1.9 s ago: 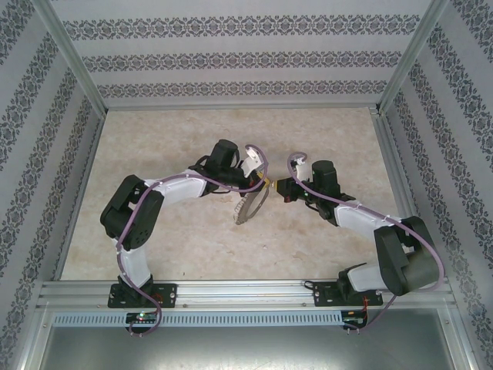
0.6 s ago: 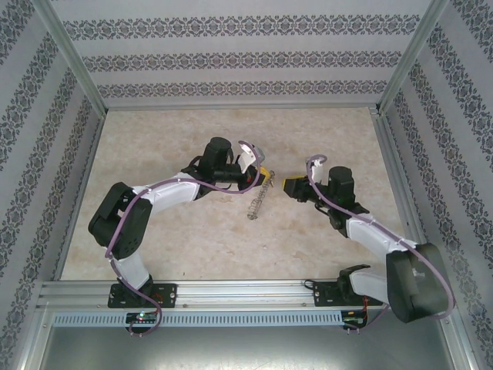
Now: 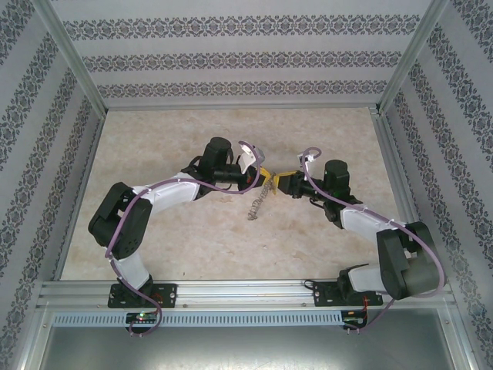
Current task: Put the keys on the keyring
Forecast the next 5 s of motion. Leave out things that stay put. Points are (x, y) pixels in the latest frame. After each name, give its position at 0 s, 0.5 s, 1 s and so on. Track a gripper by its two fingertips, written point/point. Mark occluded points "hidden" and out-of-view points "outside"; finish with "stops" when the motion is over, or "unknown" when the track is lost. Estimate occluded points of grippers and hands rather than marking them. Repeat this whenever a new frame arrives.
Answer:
large metal keyring with small rings: (261, 196) (262, 196) (261, 196) (256, 188) (252, 180) (249, 178) (250, 183) (253, 186) (252, 188) (252, 185) (250, 181)
key with yellow tag: (274, 189) (274, 187) (273, 183) (267, 174) (261, 164) (258, 162) (259, 170) stops
robot's left gripper: (269, 177)/(269, 177) (269, 177)/(269, 177) (269, 177)/(269, 177) (266, 170)/(268, 174) (236, 138)/(255, 156) (213, 122)/(234, 136) (233, 135)/(238, 146) (242, 153)/(244, 162) (250, 160)/(250, 167) (252, 160)/(252, 168) (254, 159)/(254, 165)
robot's right gripper: (274, 178)/(277, 176) (271, 178)/(274, 177) (272, 177)/(273, 177) (274, 175)/(275, 175) (267, 158)/(267, 158) (256, 155)/(256, 155) (257, 162)/(257, 162) stops

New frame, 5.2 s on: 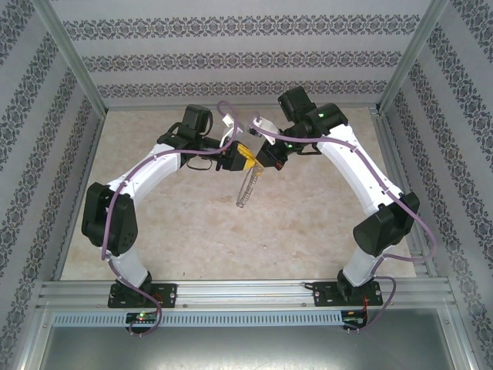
large metal keyring with small rings: (249, 183) (250, 180) (253, 173) (257, 175) (257, 174) (254, 173) (255, 169) (255, 166) stops
key with yellow tag: (258, 171) (260, 169) (261, 164) (261, 162) (262, 164) (260, 169) (259, 164) (258, 159) (259, 156) stops
robot's left gripper: (254, 160)/(254, 163) (254, 160)/(254, 160) (255, 156)/(255, 156) (255, 155)/(255, 155) (255, 155)/(255, 155) (255, 155)/(255, 155) (254, 156)/(254, 156) (255, 150)/(255, 150) (255, 146)/(255, 146) stops
robot's right gripper: (257, 162)/(257, 162) (257, 160)/(262, 153) (273, 160)/(279, 156) (264, 153)/(267, 150) (262, 157)/(264, 155) (260, 160)/(260, 160) (254, 166)/(255, 165) (270, 161)/(273, 158) (261, 159)/(264, 157) (261, 153)/(263, 151) (261, 152)/(261, 152)

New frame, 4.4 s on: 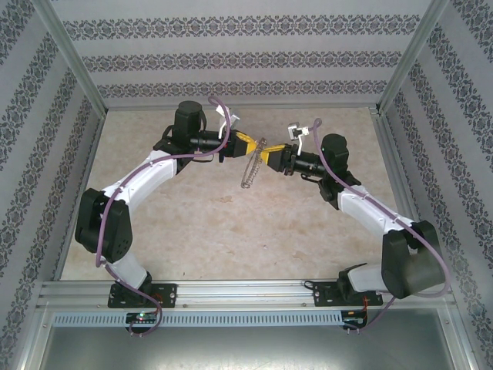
large metal keyring with small rings: (253, 163) (254, 163) (255, 162) (255, 162) (254, 161) (251, 159) (245, 155) (251, 159) stops
key with yellow tag: (259, 156) (259, 154) (259, 153) (259, 152) (258, 153) (253, 156) (246, 158) (256, 151) stops
robot's right gripper: (261, 154)/(264, 152) (261, 152)/(261, 152) (257, 161)/(257, 161) (268, 153)/(270, 151) (259, 152)/(261, 149) (260, 150)/(260, 149) (253, 152)/(253, 152) (272, 144)/(273, 142) (257, 142)/(258, 140) stops

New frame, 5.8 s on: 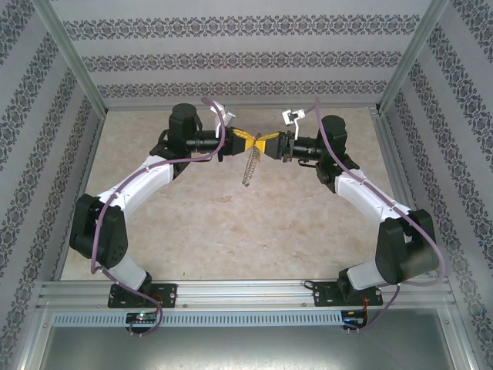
large metal keyring with small rings: (252, 160) (251, 160) (249, 162) (256, 160) (254, 168) (252, 171) (248, 170) (252, 172) (253, 171) stops
robot's left gripper: (253, 141)/(253, 141) (253, 141)/(253, 141) (250, 133)/(253, 140) (233, 120)/(238, 131) (243, 135)/(243, 141) (249, 144)/(248, 150) (250, 147)/(249, 152) (249, 150)/(249, 151) (251, 152)/(251, 152) (251, 147)/(251, 147) (251, 147)/(251, 147)
robot's right gripper: (256, 144)/(257, 142) (256, 142)/(257, 141) (254, 137)/(254, 137) (260, 139)/(260, 139) (258, 150)/(258, 150) (253, 151)/(253, 151) (253, 150)/(253, 150) (252, 148)/(252, 148) (267, 148)/(271, 143) (262, 147)/(265, 143) (256, 149)/(257, 147)

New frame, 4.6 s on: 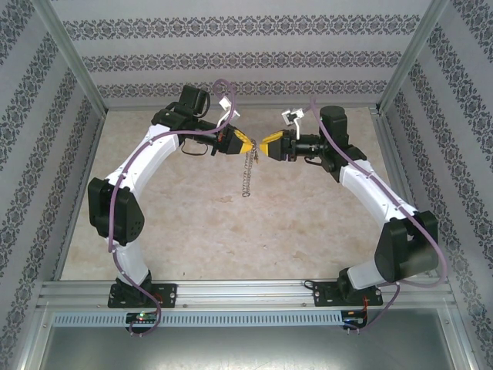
large metal keyring with small rings: (249, 168) (252, 167) (249, 175) (243, 186) (250, 181) (253, 175) (258, 171) (253, 177) (253, 178) (250, 179) (249, 181)
key with yellow tag: (256, 157) (257, 157) (255, 165) (251, 177) (253, 172) (254, 165) (255, 160) (253, 163) (252, 166) stops
robot's left gripper: (251, 147)/(251, 147) (251, 147)/(251, 147) (251, 146)/(251, 146) (250, 137)/(250, 137) (244, 146)/(246, 150) (240, 157)/(242, 162) (248, 160)/(251, 165) (244, 158)/(247, 163) (239, 164)/(243, 169) (240, 159)/(244, 164) (245, 161)/(248, 167)
robot's right gripper: (260, 147)/(263, 143) (257, 149)/(257, 148) (255, 154)/(255, 154) (248, 168)/(248, 168) (253, 162)/(253, 162) (253, 151)/(253, 151) (253, 151)/(253, 151) (254, 153)/(254, 153) (254, 154)/(254, 154) (252, 158)/(252, 158) (252, 158)/(252, 158)

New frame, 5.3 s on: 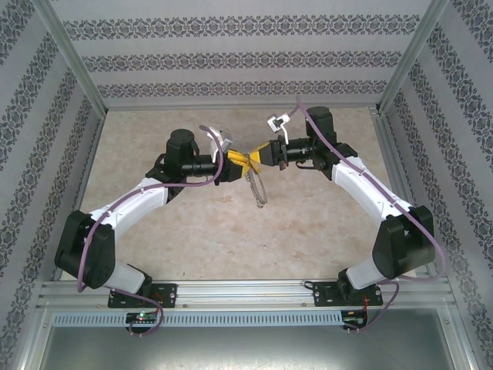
robot's left gripper: (247, 161)/(249, 167) (249, 158)/(252, 165) (235, 151)/(240, 158) (241, 154)/(244, 160) (247, 155)/(251, 161) (240, 149)/(246, 156) (239, 157)/(244, 163) (246, 162)/(251, 165) (248, 159)/(253, 163) (253, 159)/(253, 159) (252, 159)/(252, 159)

